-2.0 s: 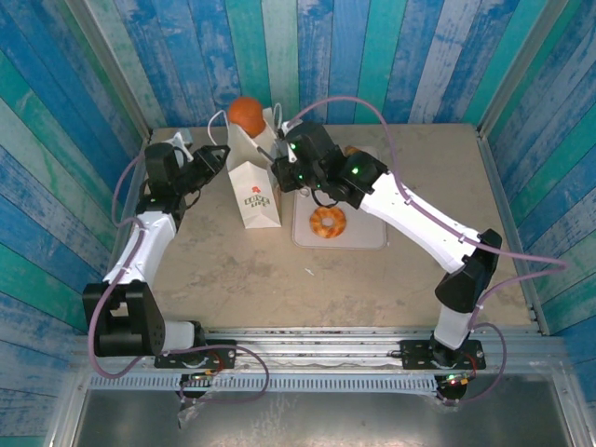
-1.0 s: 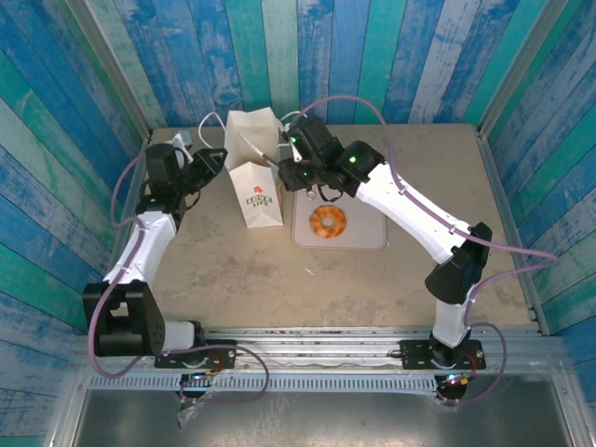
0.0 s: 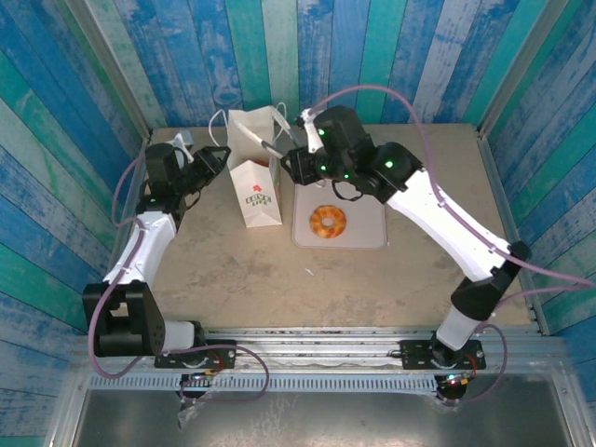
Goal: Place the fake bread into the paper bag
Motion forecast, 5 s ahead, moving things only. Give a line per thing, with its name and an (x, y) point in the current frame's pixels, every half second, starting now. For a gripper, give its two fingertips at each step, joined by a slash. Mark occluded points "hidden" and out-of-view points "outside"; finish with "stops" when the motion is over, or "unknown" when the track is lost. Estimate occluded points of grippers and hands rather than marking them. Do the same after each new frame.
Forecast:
ring-shaped bread: (328, 222) (328, 222) (328, 222) (328, 222) (328, 222) (328, 222) (328, 222) (328, 222) (330, 220) (333, 206) (333, 176)
white-tipped metal tongs: (283, 148) (308, 144) (350, 165) (368, 198) (362, 224) (356, 220) (352, 219) (350, 218) (350, 215) (356, 206) (363, 188)
robot's left gripper: (221, 159)/(229, 150) (216, 154)/(227, 143) (196, 156)/(213, 140) (186, 172)/(206, 157) (175, 197)/(200, 182) (176, 202)/(201, 188) (176, 201)/(201, 187) (176, 202)/(201, 187) (176, 202)/(201, 187) (174, 194)/(199, 179) (179, 179)/(200, 162)
robot's right gripper: (283, 162)/(302, 156) (308, 160)/(329, 153) (350, 179)/(371, 174) (366, 212)/(387, 207) (363, 234)/(382, 229) (358, 223)/(375, 218) (356, 224)/(371, 219) (353, 223)/(367, 218) (353, 223)/(362, 220) (359, 210)/(367, 207) (372, 194)/(380, 192)

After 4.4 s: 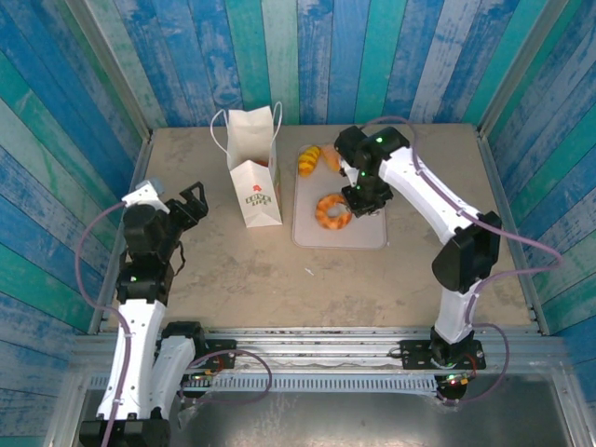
ring-shaped bread: (333, 211) (333, 182) (333, 153) (316, 120) (277, 92) (263, 98) (248, 105) (247, 117) (250, 128) (249, 133) (252, 141)
white-tipped metal tongs: (355, 210) (361, 192) (368, 174) (357, 150) (324, 124) (305, 128) (286, 132) (284, 141) (283, 148) (283, 150) (287, 154)
robot's left gripper: (175, 200)/(200, 185) (177, 179)/(199, 162) (181, 178)/(201, 160) (201, 171)/(216, 153) (219, 158)/(233, 142) (226, 156)/(235, 145) (224, 156)/(231, 148) stops
robot's right gripper: (357, 215)/(365, 212) (370, 196)/(378, 193) (379, 186)/(387, 184) (368, 168)/(377, 165) (323, 141)/(331, 137) (287, 135)/(294, 132) (283, 145)/(291, 142) (286, 150)/(294, 147) (286, 161)/(297, 156) (285, 159)/(298, 153) (291, 163)/(304, 156)

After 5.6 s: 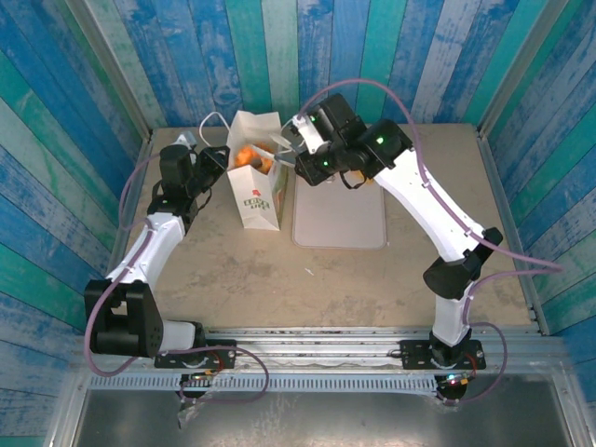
ring-shaped bread: (254, 160) (256, 166) (259, 172) stops
large croissant: (359, 164) (359, 164) (359, 164) (359, 164) (359, 164) (359, 164) (359, 164) (359, 164) (362, 163) (375, 161) (389, 141)
white-tipped metal tongs: (292, 158) (315, 143) (337, 127) (364, 141) (383, 179) (379, 181) (375, 176) (370, 176) (375, 178) (387, 182) (403, 174)
robot's left gripper: (224, 154)/(228, 149) (223, 156)/(230, 148) (214, 151)/(228, 136) (184, 158)/(208, 143) (186, 184)/(211, 169) (189, 187)/(214, 171) (192, 183)/(217, 167) (192, 184)/(216, 167) (190, 182)/(213, 165) (188, 181)/(212, 164) (204, 160)/(227, 148)
robot's right gripper: (296, 171)/(309, 164) (298, 172)/(310, 165) (314, 138)/(327, 132) (376, 151)/(391, 150) (379, 195)/(392, 194) (376, 192)/(390, 189) (373, 189)/(387, 187) (369, 190)/(383, 188) (372, 192)/(382, 191) (387, 194)/(397, 193) (403, 186)/(413, 186)

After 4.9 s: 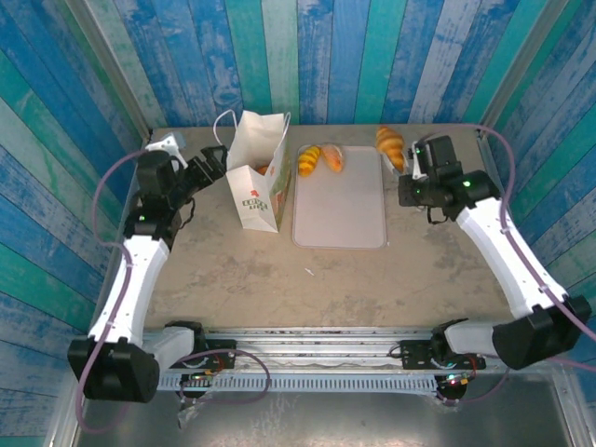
large croissant: (391, 148) (379, 113) (335, 104) (257, 107) (235, 112) (239, 130) (244, 138) hidden hidden hidden (252, 175)
white-tipped metal tongs: (404, 178) (399, 158) (362, 152) (291, 155) (266, 160) (266, 167) (268, 171) (269, 171) (300, 166) (339, 159) (378, 152)
robot's left gripper: (200, 163)/(225, 149) (222, 157)/(234, 148) (230, 152)/(234, 148) (229, 155)/(230, 155) (224, 156)/(224, 156) (221, 157)/(222, 156) (221, 157)/(222, 156) (221, 156)/(221, 156) (220, 157)/(222, 156) (213, 160)/(224, 148) (191, 167)/(212, 150)
robot's right gripper: (403, 189)/(413, 189) (402, 172)/(411, 173) (370, 169)/(377, 170) (301, 171)/(309, 169) (265, 171)/(274, 169) (269, 181)/(279, 177) (273, 185)/(284, 180) (272, 185)/(289, 177) (270, 179)/(287, 172) (293, 144)/(312, 138) (373, 163)/(391, 163)

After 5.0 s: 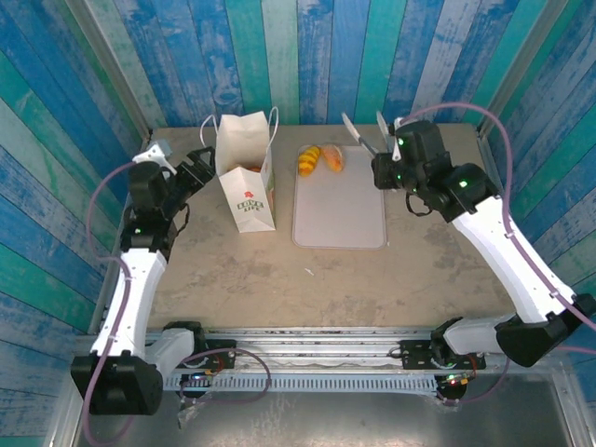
oval sugared bread: (332, 157) (332, 157) (332, 157) (332, 156) (333, 156) (329, 146) (321, 130) (302, 114) (248, 107) (242, 130) (248, 140)
white-tipped metal tongs: (378, 152) (364, 176) (353, 177) (346, 170) (344, 168) (343, 164) (340, 157) (325, 149) (272, 141) (261, 154) (261, 154)
robot's left gripper: (192, 167)/(212, 150) (177, 181)/(202, 163) (176, 181)/(201, 163) (176, 181)/(201, 163) (175, 181)/(201, 164) (177, 179)/(202, 161) (198, 170)/(220, 154) (208, 165)/(227, 148) (214, 156)/(225, 145) (214, 155)/(221, 148) (215, 152)/(216, 151)
robot's right gripper: (373, 162)/(391, 162) (361, 191)/(376, 189) (354, 191)/(371, 188) (346, 183)/(361, 179) (346, 177)/(356, 174) (358, 181)/(368, 179) (363, 183)/(374, 180) (337, 160)/(349, 156) (279, 155)/(290, 150) (267, 171)/(277, 165) (268, 175)/(279, 169)

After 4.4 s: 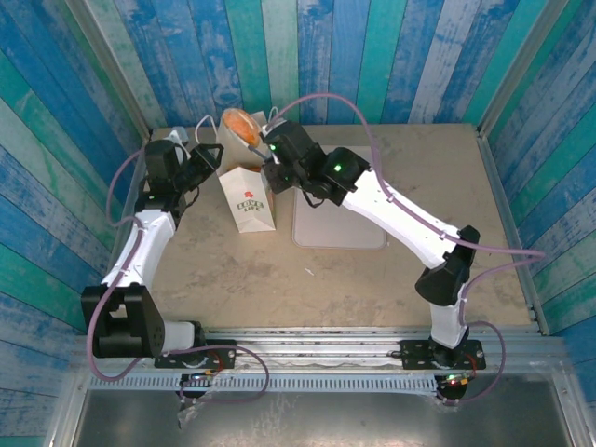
oval sugared bread: (241, 128) (246, 138) (252, 149) (257, 159) stops
white-tipped metal tongs: (261, 154) (261, 154) (262, 154) (263, 154) (283, 121) (346, 137) (344, 163) (330, 165) (319, 163) (315, 164) (315, 165)
robot's left gripper: (214, 155)/(222, 147) (215, 153)/(217, 151) (214, 152)/(214, 152) (215, 152)/(215, 152) (210, 152)/(217, 145) (196, 156)/(211, 143) (182, 166)/(207, 151) (172, 168)/(200, 155) (171, 170)/(200, 159) stops
robot's right gripper: (269, 167)/(279, 162) (268, 174)/(278, 169) (267, 175)/(281, 168) (269, 167)/(284, 160) (288, 139)/(305, 131) (347, 150)/(365, 147) (340, 175)/(356, 175) (326, 174)/(340, 175) (318, 172)/(332, 172) (313, 178)/(327, 178) (316, 179)/(326, 178)

